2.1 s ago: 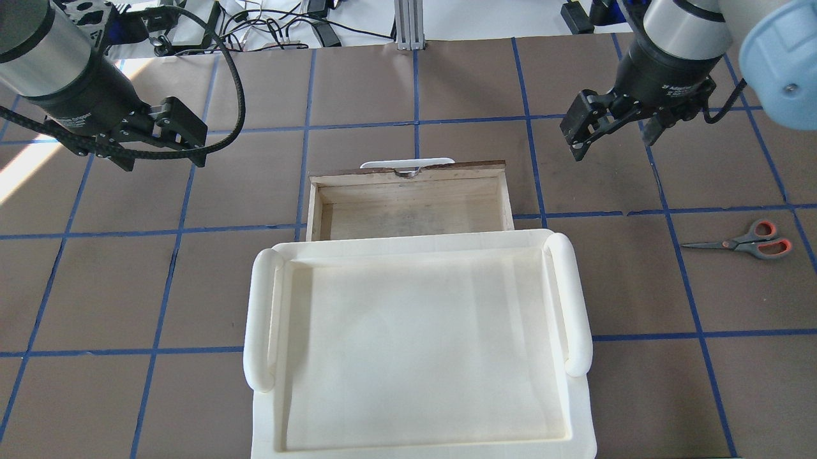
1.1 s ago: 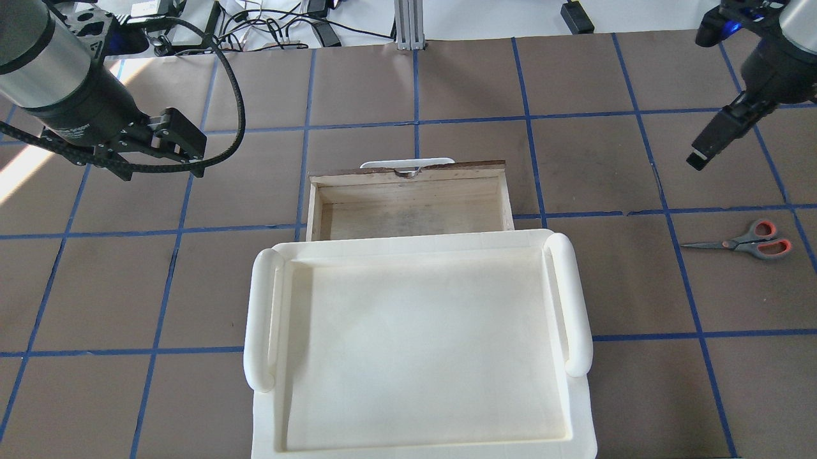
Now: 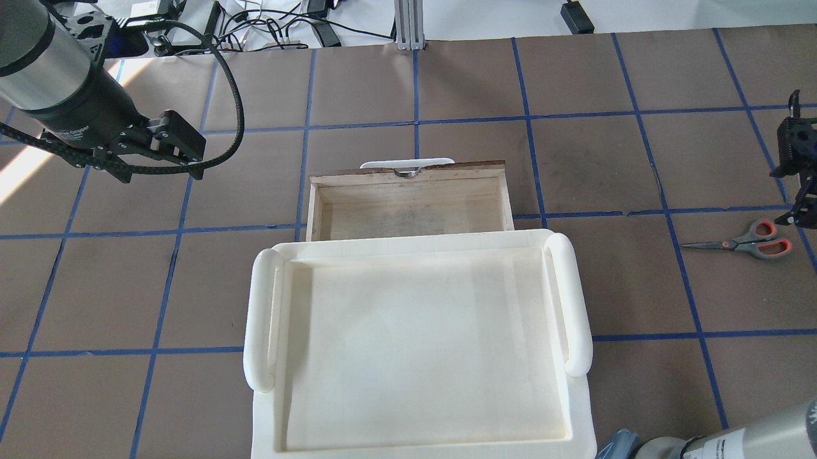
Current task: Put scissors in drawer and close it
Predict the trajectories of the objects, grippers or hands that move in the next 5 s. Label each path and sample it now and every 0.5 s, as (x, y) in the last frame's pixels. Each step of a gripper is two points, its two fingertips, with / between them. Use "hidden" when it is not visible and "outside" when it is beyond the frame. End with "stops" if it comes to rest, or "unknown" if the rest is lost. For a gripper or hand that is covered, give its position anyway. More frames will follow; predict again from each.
robot's right gripper: (780, 220)/(776, 176) (761, 230)/(753, 188) (756, 246)/(744, 204) (749, 255)/(736, 213) (746, 259)/(732, 217) (743, 263)/(730, 221) (743, 264)/(731, 222) (745, 263)/(735, 227) (743, 258)/(736, 234) stops

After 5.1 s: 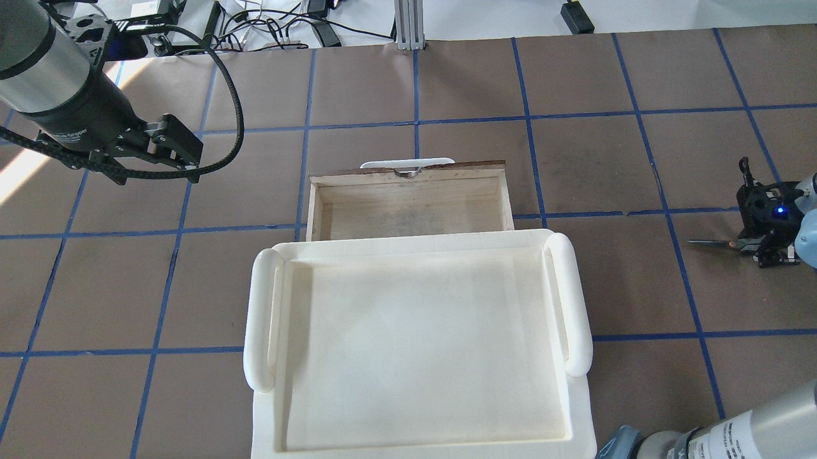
orange and grey scissors: (756, 244) (753, 204) (750, 164) (717, 136) (601, 142) (501, 163) (446, 169) (420, 184) (413, 195) (408, 205) (409, 211)
robot's right gripper: (747, 255)/(742, 237) (773, 237)/(768, 219) (797, 178)/(790, 159) (715, 146)/(711, 126) (583, 160)/(582, 139) (495, 178)/(495, 156) (435, 185)/(436, 163) (418, 200)/(420, 179) (409, 212)/(411, 192) (407, 220)/(408, 200) (408, 228)/(409, 208)

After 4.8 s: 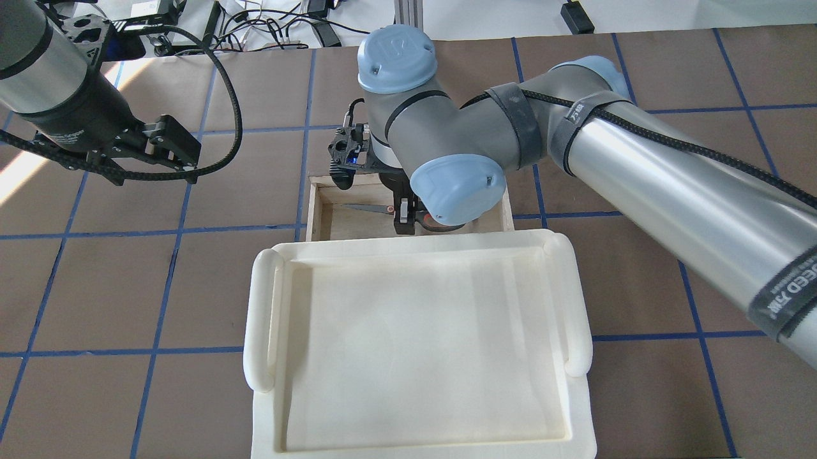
robot's left gripper: (124, 180)/(192, 178) (124, 180)/(192, 178) (121, 182)/(190, 180) (117, 186)/(187, 184) (117, 187)/(187, 184) (117, 187)/(187, 185) (117, 187)/(187, 185) (115, 187)/(186, 185) (115, 182)/(185, 180) (127, 174)/(193, 170) (169, 151)/(232, 145)
robot's right gripper: (408, 226)/(409, 206) (407, 229)/(409, 210) (407, 232)/(409, 213) (403, 234)/(405, 216) (402, 237)/(403, 218) (402, 238)/(404, 219) (395, 247)/(400, 205) (400, 234)/(406, 185) (444, 183)/(458, 133) (521, 143)/(571, 108) (546, 127)/(616, 113)

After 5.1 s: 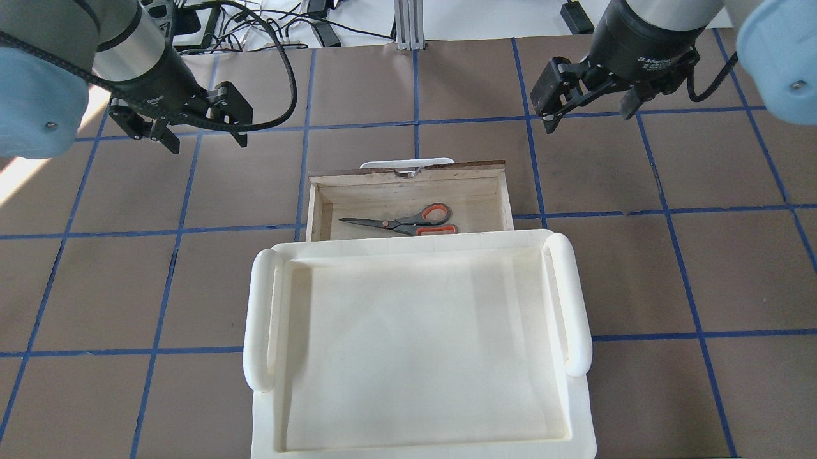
orange and grey scissors: (410, 223) (410, 223) (410, 223) (410, 223) (410, 223) (410, 223) (410, 225) (410, 226) (411, 229) (409, 235) (407, 241)
wooden drawer with white handle: (410, 208) (410, 208) (410, 208) (410, 208) (410, 208) (410, 208) (409, 209) (409, 211) (409, 214) (409, 219) (407, 226)
robot's left gripper: (178, 148)/(240, 142) (237, 131)/(294, 125) (281, 135)/(333, 129) (316, 150)/(365, 146) (338, 162)/(384, 158) (349, 167)/(394, 158) (354, 175)/(399, 166) (352, 180)/(398, 172) (352, 185)/(399, 177) (350, 188)/(397, 179) (346, 195)/(395, 187)
robot's right gripper: (549, 126)/(620, 114) (597, 116)/(670, 111) (606, 127)/(680, 123) (605, 133)/(678, 128) stops

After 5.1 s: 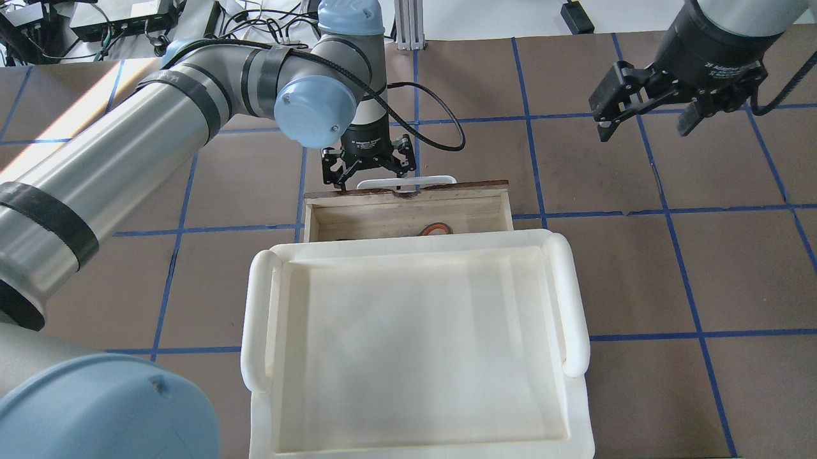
wooden drawer with white handle: (407, 227) (407, 235) (406, 245) (409, 259) (411, 273) (412, 279) hidden hidden hidden hidden hidden
robot's left gripper: (346, 196)/(394, 189) (343, 204)/(392, 197) (339, 212)/(390, 206) (346, 226)/(397, 222) (347, 239)/(400, 237) (347, 246)/(400, 245) (347, 252)/(401, 252) (348, 254)/(402, 254) (348, 255)/(402, 255) (348, 256)/(402, 256) (348, 229)/(402, 227)

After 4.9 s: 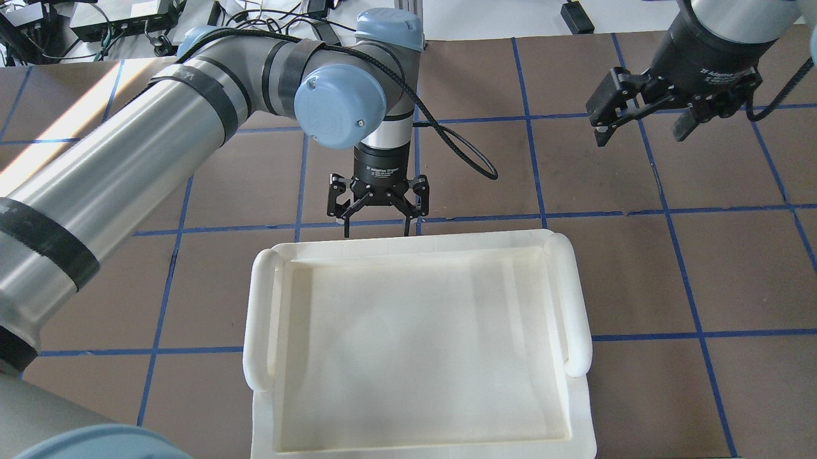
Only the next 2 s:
robot's left gripper: (348, 236)/(402, 235) (330, 170)/(385, 165) (236, 105)/(295, 95) (170, 92)/(234, 81) (150, 119)/(217, 108)

